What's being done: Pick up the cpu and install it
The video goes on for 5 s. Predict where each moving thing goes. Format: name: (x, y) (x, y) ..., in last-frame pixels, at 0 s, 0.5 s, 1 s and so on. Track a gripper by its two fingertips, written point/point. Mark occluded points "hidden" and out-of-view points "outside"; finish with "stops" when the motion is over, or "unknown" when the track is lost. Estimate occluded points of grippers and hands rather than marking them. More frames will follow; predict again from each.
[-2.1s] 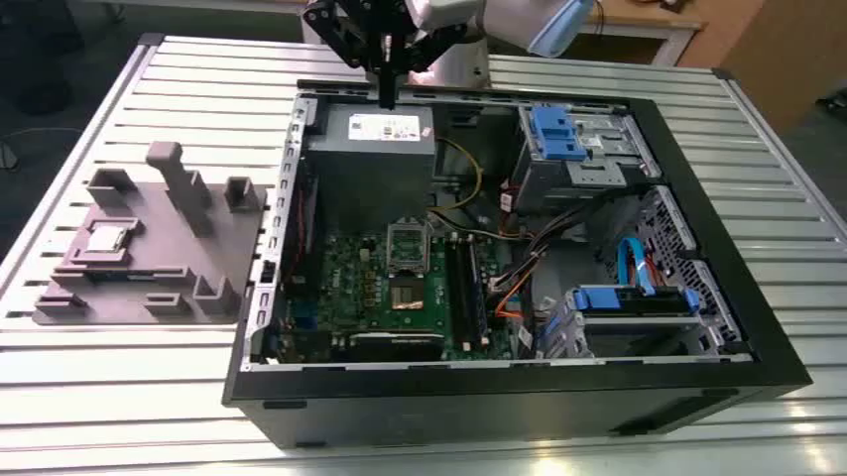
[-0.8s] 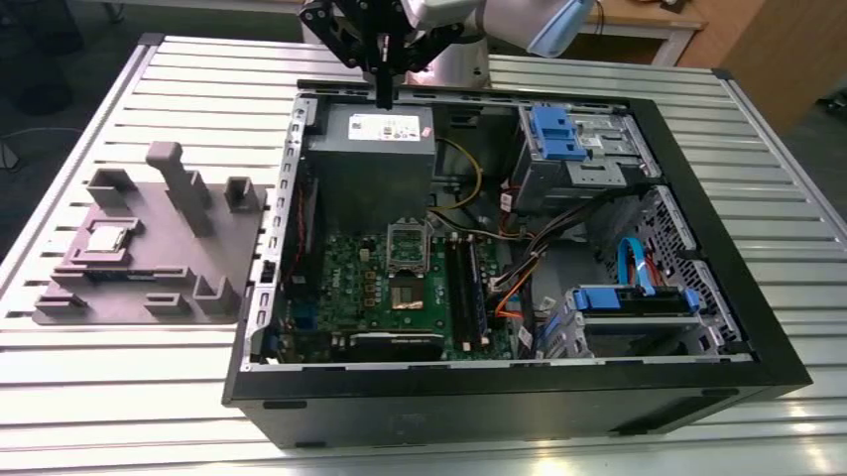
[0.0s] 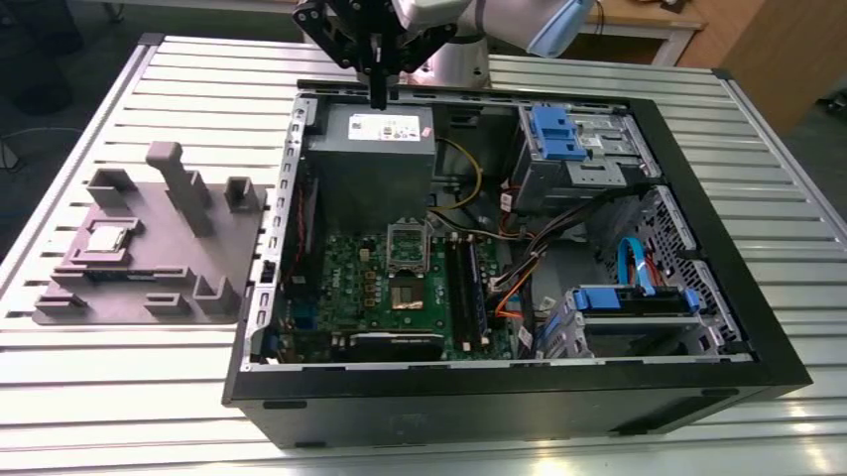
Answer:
gripper: (383, 109)/(383, 109) (381, 109)/(381, 109) (379, 109)/(379, 109) (378, 109)/(378, 109) (374, 110)/(374, 110) (373, 110)/(372, 110) (372, 110)/(372, 110) (362, 111)/(362, 111) (362, 111)/(362, 111) (350, 112)/(350, 112) (336, 113)/(336, 113)

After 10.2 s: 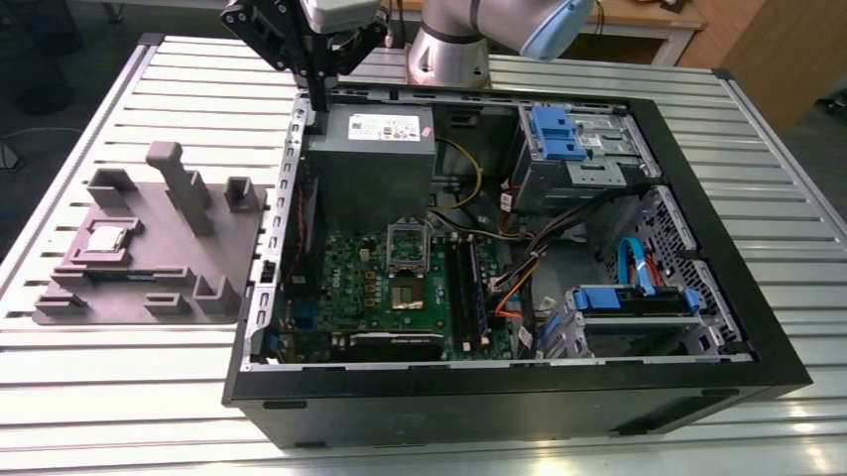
gripper: (325, 113)/(324, 113) (319, 113)/(318, 113) (316, 113)/(316, 113) (311, 113)/(311, 113) (306, 113)/(306, 113) (303, 113)/(303, 113) (299, 113)/(299, 113) stops

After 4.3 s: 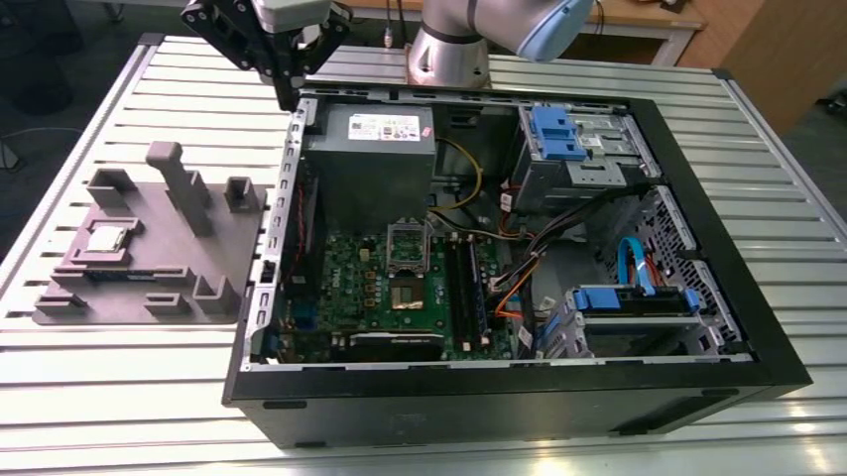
gripper: (294, 113)/(294, 113) (294, 113)/(294, 113) (294, 113)/(294, 113) (292, 113)/(292, 113) (288, 113)/(288, 113) (285, 113)/(285, 113) (280, 113)/(280, 113) (274, 113)/(273, 113) (268, 113)/(267, 113) stops

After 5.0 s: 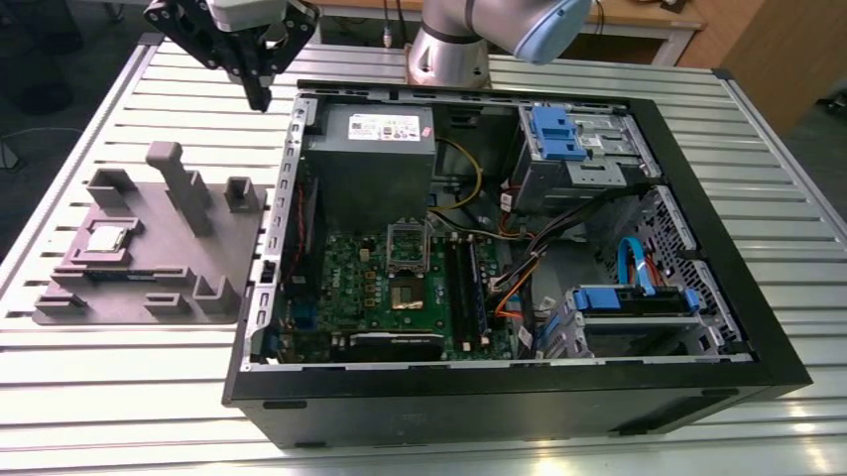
gripper: (266, 113)/(266, 113) (264, 113)/(264, 113) (257, 113)/(256, 113) (250, 113)/(250, 113) (243, 113)/(243, 113) (236, 114)/(235, 113) (232, 114)/(231, 114) (226, 114)/(226, 114) (222, 114)/(222, 114) (216, 114)/(216, 114) (213, 114)/(213, 114)

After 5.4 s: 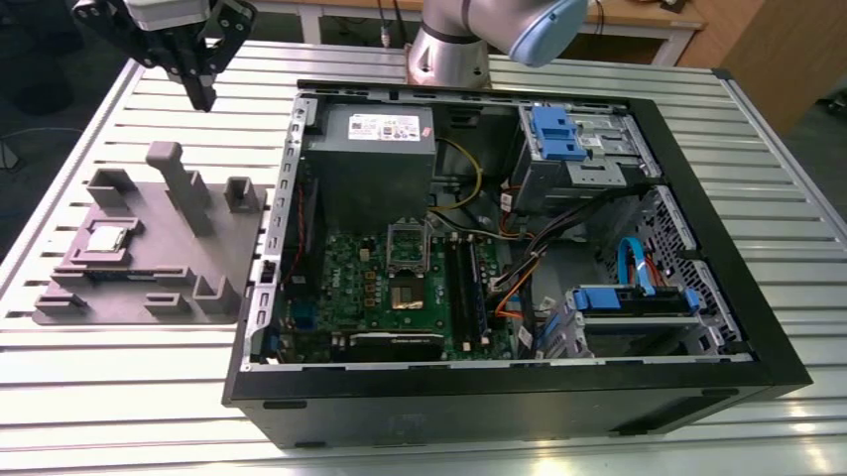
gripper: (210, 114)/(210, 114) (207, 114)/(206, 114) (206, 114)/(206, 114) (204, 114)/(204, 114) (200, 114)/(199, 114) (196, 114)/(196, 114) (192, 114)/(192, 114) (190, 114)/(190, 114) (188, 114)/(188, 114) stops

